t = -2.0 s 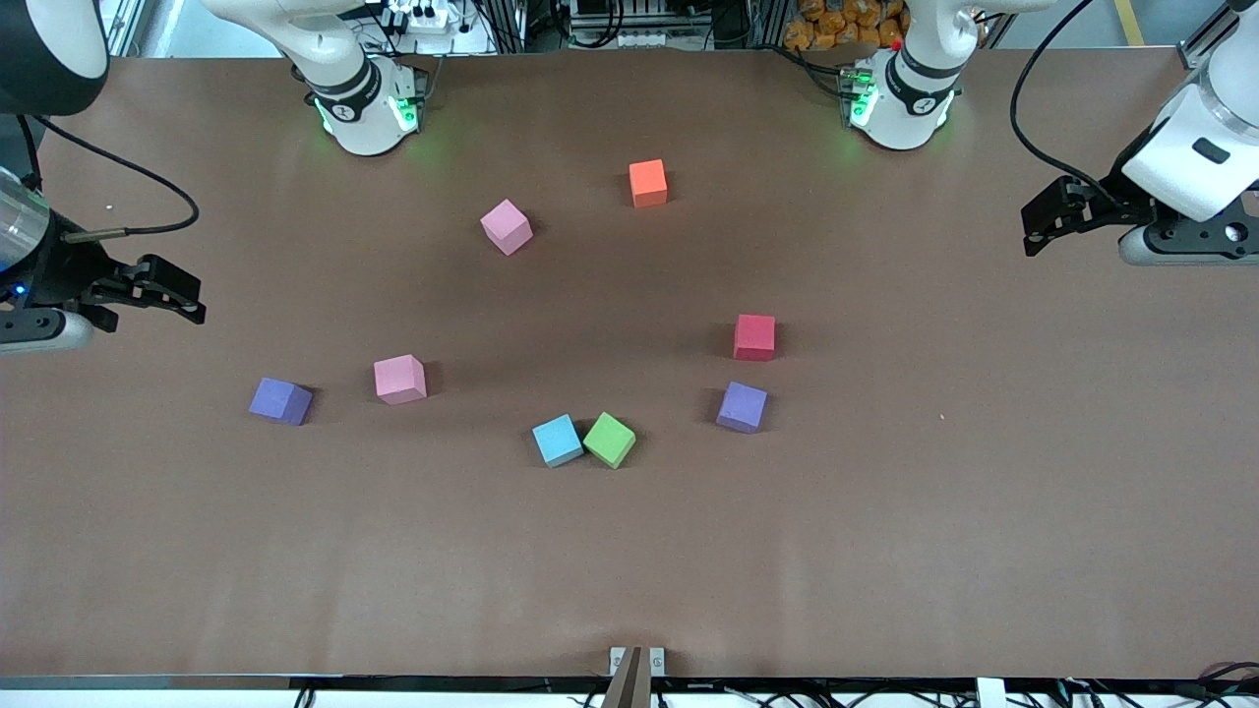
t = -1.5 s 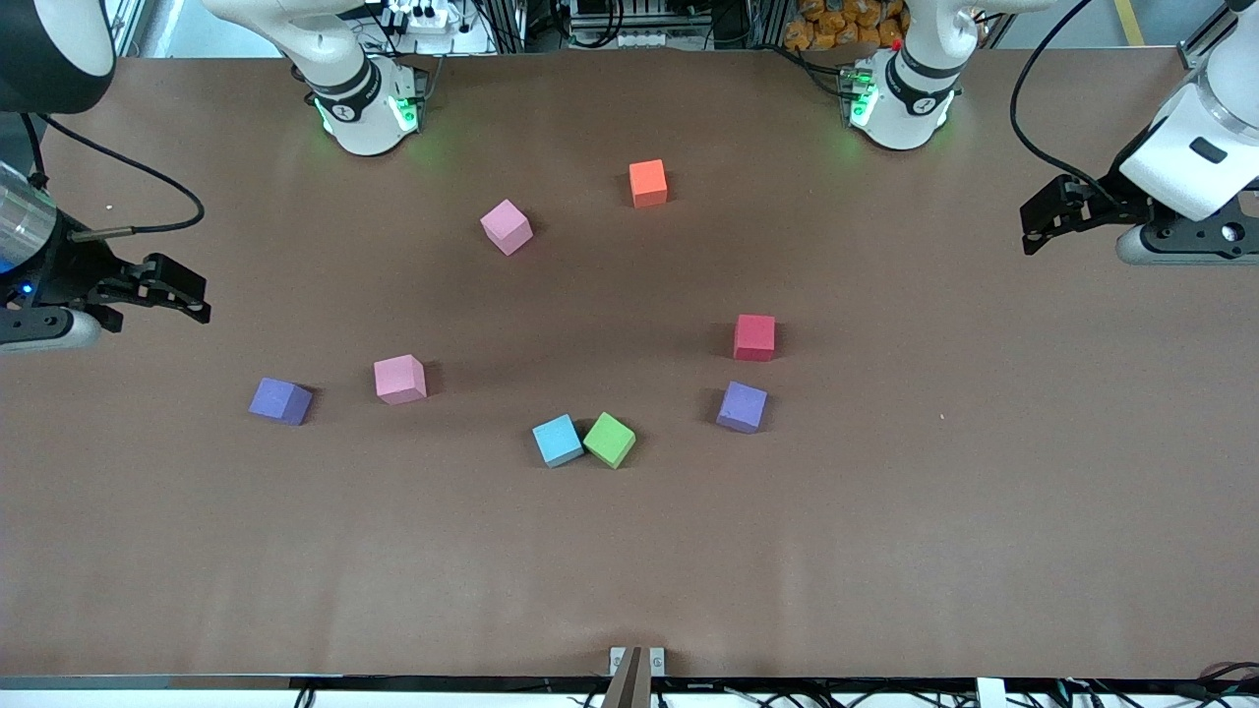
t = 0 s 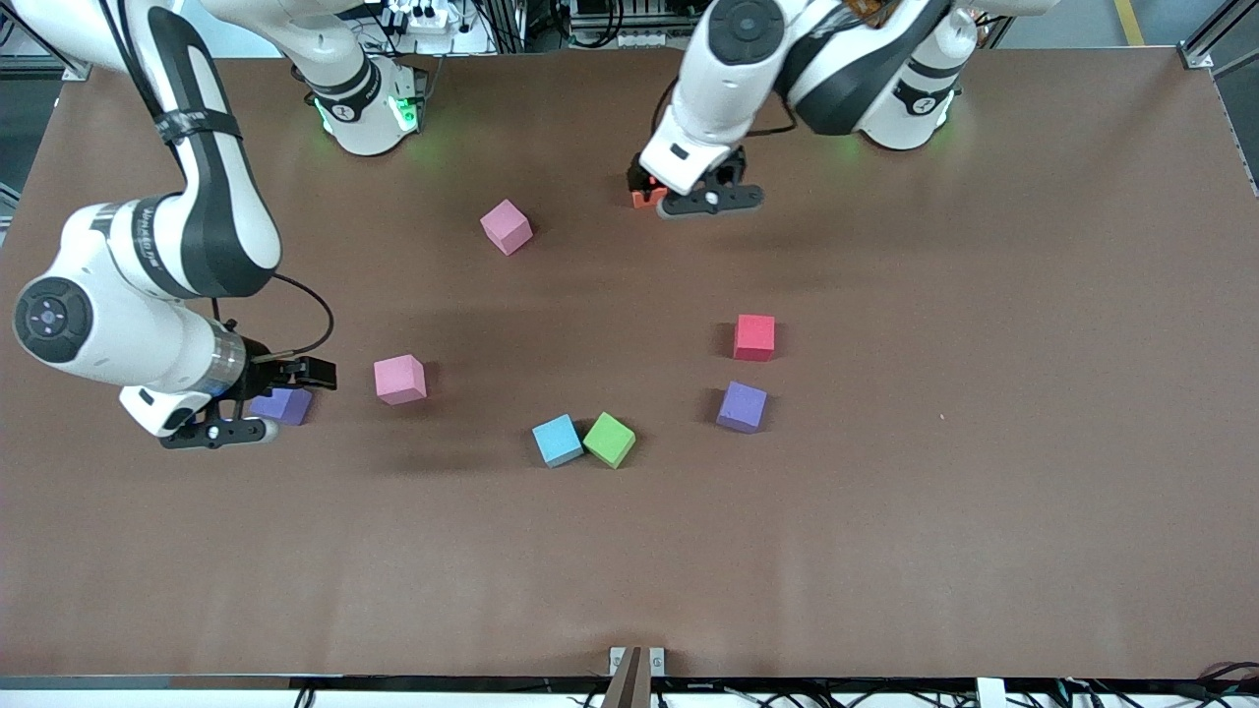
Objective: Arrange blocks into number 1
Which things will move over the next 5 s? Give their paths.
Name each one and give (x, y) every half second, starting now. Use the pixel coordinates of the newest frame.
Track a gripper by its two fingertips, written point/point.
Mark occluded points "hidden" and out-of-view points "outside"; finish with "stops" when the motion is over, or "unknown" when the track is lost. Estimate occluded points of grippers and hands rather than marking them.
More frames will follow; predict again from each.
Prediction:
pink block: (399, 380) (399, 380) (399, 380) (399, 380) (400, 380) (401, 380) (399, 384) (376, 403) (425, 389) (571, 308) (629, 240)
robot's left gripper: (644, 196)/(702, 189) (611, 187)/(662, 176) (626, 191)/(673, 179) (628, 187)/(675, 177) (628, 182)/(660, 176) (628, 185)/(656, 183) (624, 188)/(653, 186) (606, 207)/(654, 203) (697, 290)/(750, 281) (751, 329)/(804, 328) (732, 331)/(784, 332)
robot's right gripper: (274, 389)/(333, 383) (319, 388)/(375, 380) (353, 388)/(405, 379) (361, 388)/(412, 379) (372, 387)/(421, 378) (376, 382)/(420, 374) (382, 386)/(415, 380) (353, 402)/(390, 394) (404, 384)/(443, 380) (549, 300)/(587, 294) (611, 231)/(646, 225)

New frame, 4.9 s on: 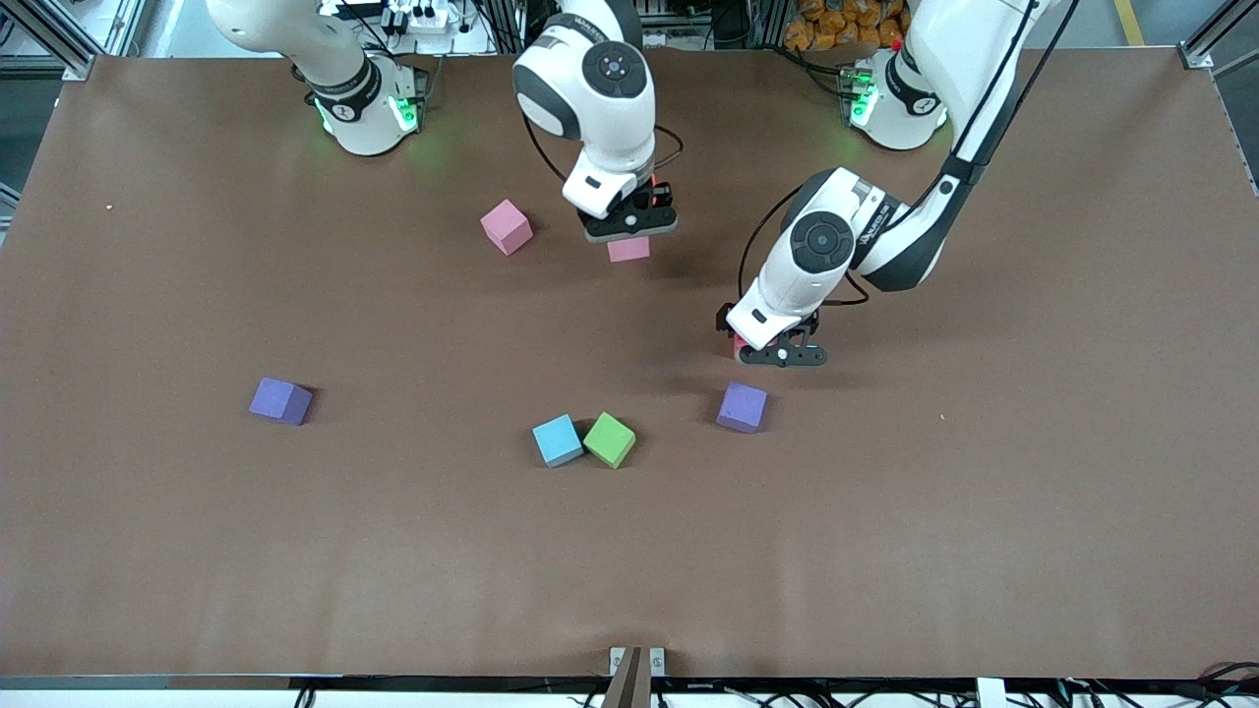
robot's left gripper: (733, 331)/(785, 331) (734, 339)/(785, 339) (732, 338)/(769, 336) (739, 342)/(767, 340) (756, 348)/(785, 345) (742, 330)/(770, 326) (664, 271)/(693, 269) (628, 251)/(655, 250) (617, 247)/(644, 247) (620, 248)/(647, 247) (609, 256)/(658, 252)
robot's right gripper: (607, 234)/(643, 229) (626, 231)/(659, 226) (628, 218)/(660, 217) (627, 213)/(659, 212) (613, 209)/(662, 210) (553, 226)/(606, 236) (474, 239)/(523, 260) (460, 232)/(506, 255) stops

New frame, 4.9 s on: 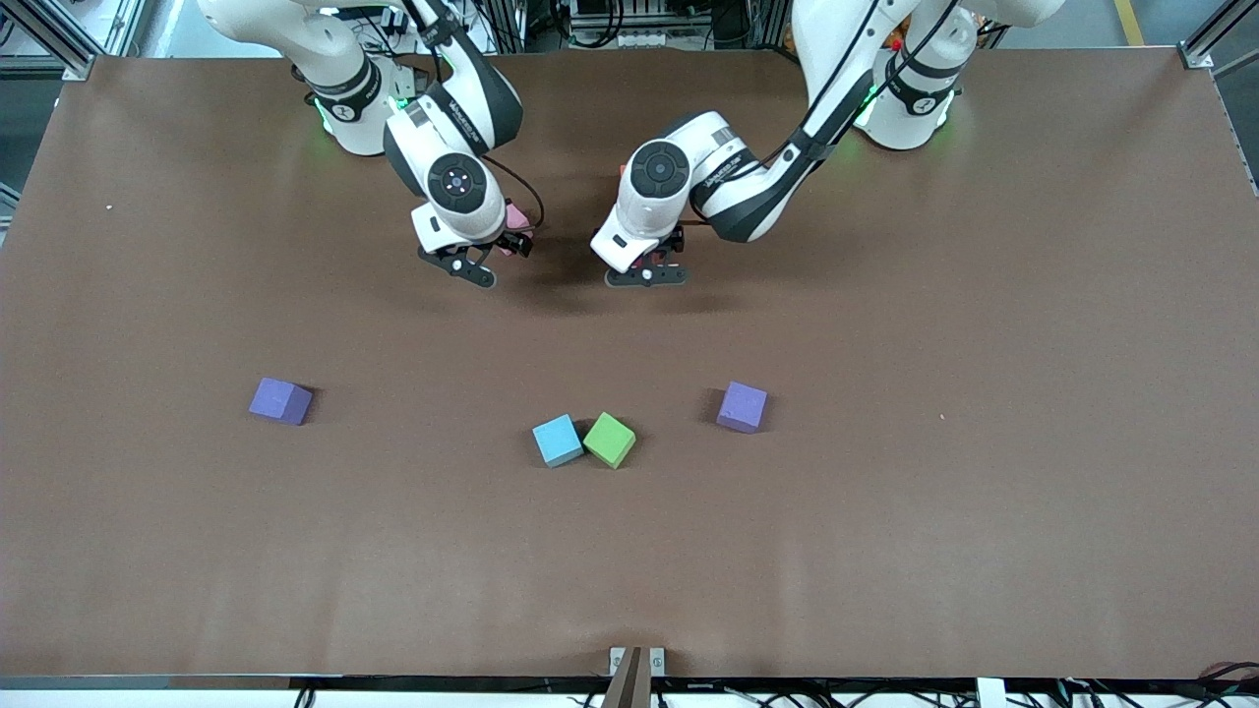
purple block: (281, 401) (281, 401) (281, 401) (281, 401) (281, 401) (281, 401) (283, 403) (308, 400) (432, 377) hidden (624, 321)
robot's left gripper: (609, 253)/(657, 250) (664, 300)/(718, 289) (798, 365)/(857, 358) (842, 397)/(903, 394) (842, 411)/(905, 408) (791, 416)/(852, 420) (726, 411)/(784, 422) (711, 410)/(765, 422) (714, 404)/(766, 414) (723, 405)/(757, 411) (733, 413)/(767, 419)
robot's right gripper: (468, 226)/(514, 247) (395, 309)/(448, 319) (251, 367)/(307, 373) (215, 398)/(269, 403) (239, 404)/(290, 411) (247, 402)/(296, 409) (267, 405)/(298, 410) (282, 406)/(315, 409) (413, 380)/(447, 377) (549, 345)/(581, 335) (612, 324)/(642, 316)

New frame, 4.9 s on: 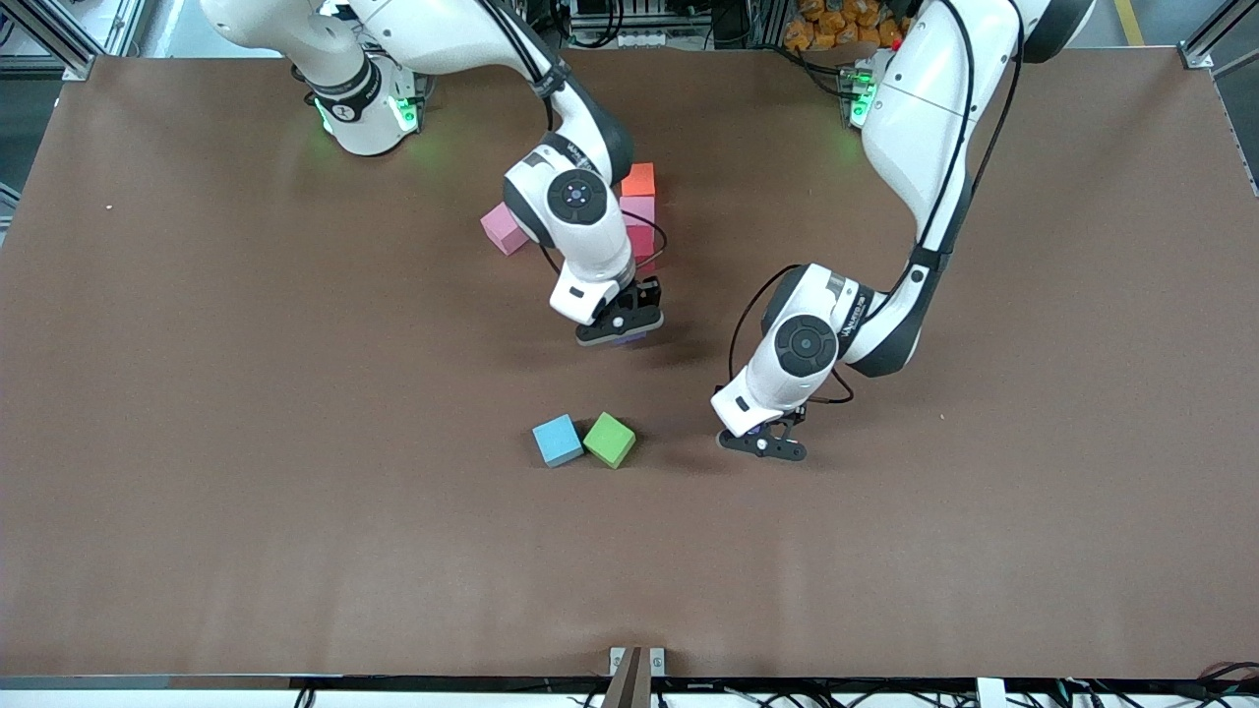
purple block: (624, 321) hidden hidden hidden (641, 281) (641, 281) (641, 281) (641, 281) hidden hidden hidden
purple block: hidden hidden hidden hidden (781, 419) hidden hidden (647, 332) (641, 325) hidden hidden
robot's left gripper: (732, 412)/(766, 418) (748, 414)/(783, 419) (759, 413)/(795, 417) (760, 411)/(797, 416) (761, 407)/(798, 412) (695, 365)/(732, 367) (645, 333)/(678, 331) (636, 330)/(669, 328) (628, 324)/(660, 322) (623, 320)/(655, 318) (612, 320)/(660, 318)
robot's right gripper: (608, 326)/(639, 318) (622, 299)/(651, 293) (620, 290)/(649, 285) (622, 284)/(659, 277) (603, 290)/(654, 284) (502, 312)/(561, 312) (355, 317)/(425, 315) (252, 341)/(327, 332) (195, 342)/(273, 332) (121, 341)/(203, 334) (122, 341)/(204, 333)

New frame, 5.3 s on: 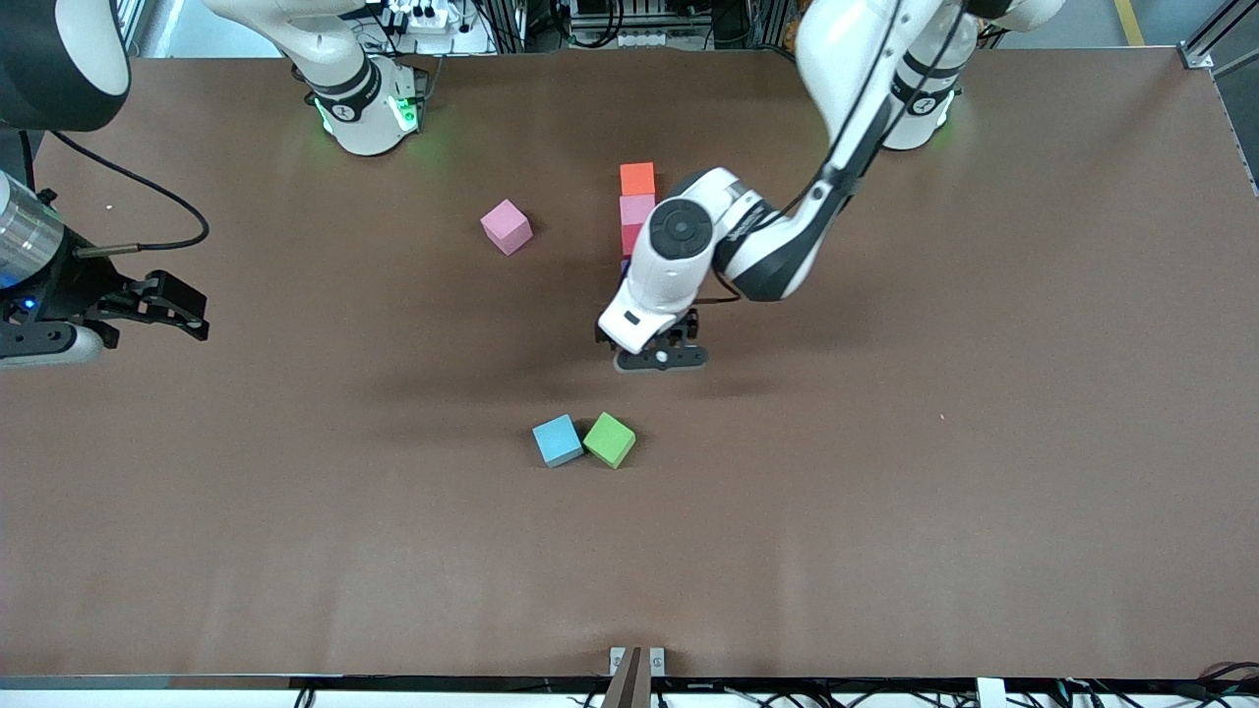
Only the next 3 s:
robot's left gripper: (616, 345)/(669, 341) (751, 375)/(816, 362) (951, 346)/(1026, 334) (1042, 296)/(1123, 285) (1069, 267)/(1157, 264) stops

